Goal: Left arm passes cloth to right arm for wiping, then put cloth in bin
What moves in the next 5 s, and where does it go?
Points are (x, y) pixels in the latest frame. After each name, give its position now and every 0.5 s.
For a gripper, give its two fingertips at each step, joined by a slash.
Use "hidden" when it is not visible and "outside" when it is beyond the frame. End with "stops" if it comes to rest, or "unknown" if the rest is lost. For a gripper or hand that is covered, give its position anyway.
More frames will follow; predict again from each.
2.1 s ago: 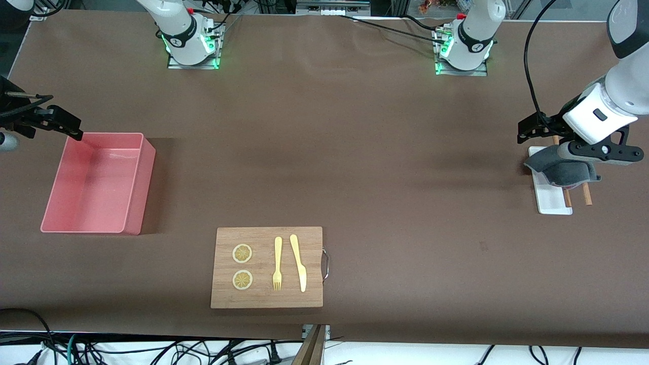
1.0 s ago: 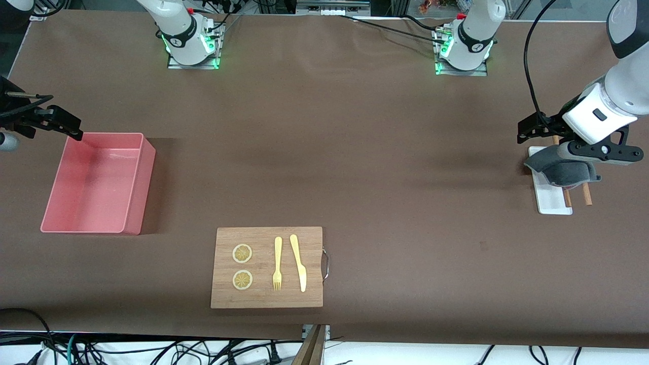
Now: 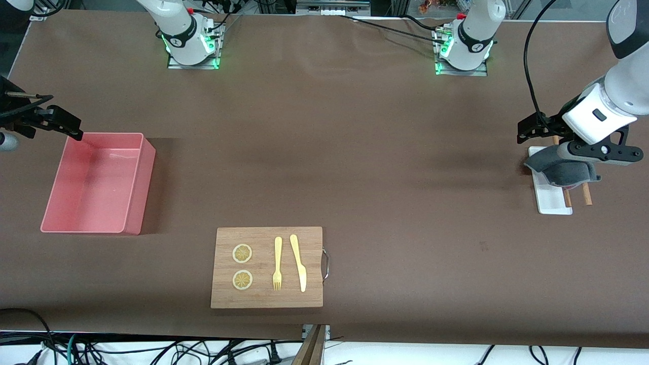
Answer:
robot's left gripper: (519, 139)/(558, 144) (520, 140)/(559, 145) (517, 131)/(554, 135) (513, 127)/(549, 135) (519, 136)/(551, 153) (538, 150)/(561, 176) (549, 165)/(563, 193) (546, 174)/(556, 198) (549, 178)/(554, 194) stops

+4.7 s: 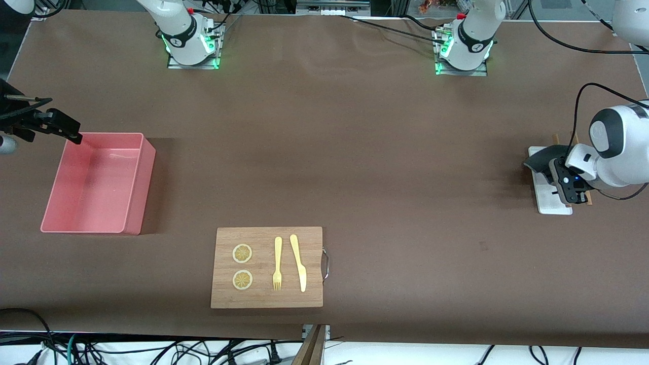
grey and pink cloth: (561, 167) (561, 167) (557, 167) (537, 175) (480, 183) (417, 175) (361, 174) (317, 169) (309, 166) stops
robot's left gripper: (551, 178)/(556, 193) (552, 185)/(552, 187) (556, 186)/(556, 187) (545, 174)/(545, 175) (496, 160)/(497, 161) (427, 145)/(427, 145) (361, 145)/(361, 146) (310, 140)/(310, 140) (296, 136)/(297, 136) stops
robot's right gripper: (35, 138)/(78, 140) (52, 146)/(92, 149) (90, 159)/(122, 168) (145, 168)/(170, 184) (198, 177)/(216, 201) (244, 185)/(256, 211) (277, 188)/(287, 214) (293, 185)/(303, 210) (292, 182)/(303, 207) (280, 177)/(294, 202) (291, 179)/(300, 193)

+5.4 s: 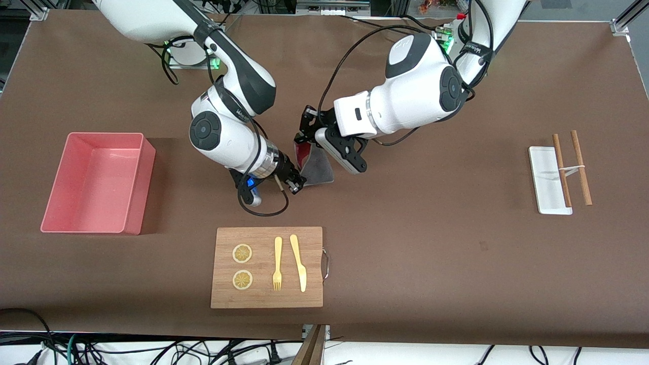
grey and pink cloth: (313, 165) (312, 168) (307, 172) (302, 174) (284, 171) (254, 176) (213, 181) (194, 186) (216, 187) (251, 188) (278, 188)
robot's left gripper: (296, 137)/(297, 137) (295, 135)/(298, 139) (289, 127)/(310, 147) (335, 134)/(361, 158) (411, 135)/(442, 155) (482, 149)/(520, 163) (493, 136)/(532, 144) (498, 137)/(538, 144) (507, 147)/(547, 154) (519, 146)/(558, 151) (518, 138)/(559, 143)
robot's right gripper: (303, 181)/(303, 181) (303, 181)/(303, 181) (301, 176)/(301, 176) (299, 156)/(299, 156) (282, 149)/(282, 149) (225, 173)/(225, 173) (173, 178)/(173, 178) (157, 181)/(157, 181) (208, 182)/(208, 182) (258, 180)/(258, 180) (292, 178)/(292, 178)

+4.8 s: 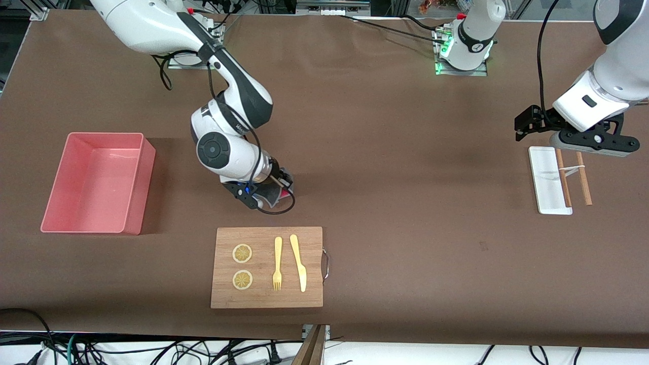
grey and pink cloth: (275, 189) (285, 186) (264, 187) (218, 180) (168, 171) (118, 161) (76, 152) (99, 165) (112, 172) stops
robot's right gripper: (284, 177)/(284, 177) (299, 175)/(299, 175) (245, 181)/(245, 181) (191, 184)/(191, 184) (154, 174)/(154, 174) (72, 136)/(72, 136) (37, 138)/(37, 138) (67, 164)/(67, 164) (95, 178)/(95, 178) (71, 179)/(92, 177) (50, 160)/(83, 160)

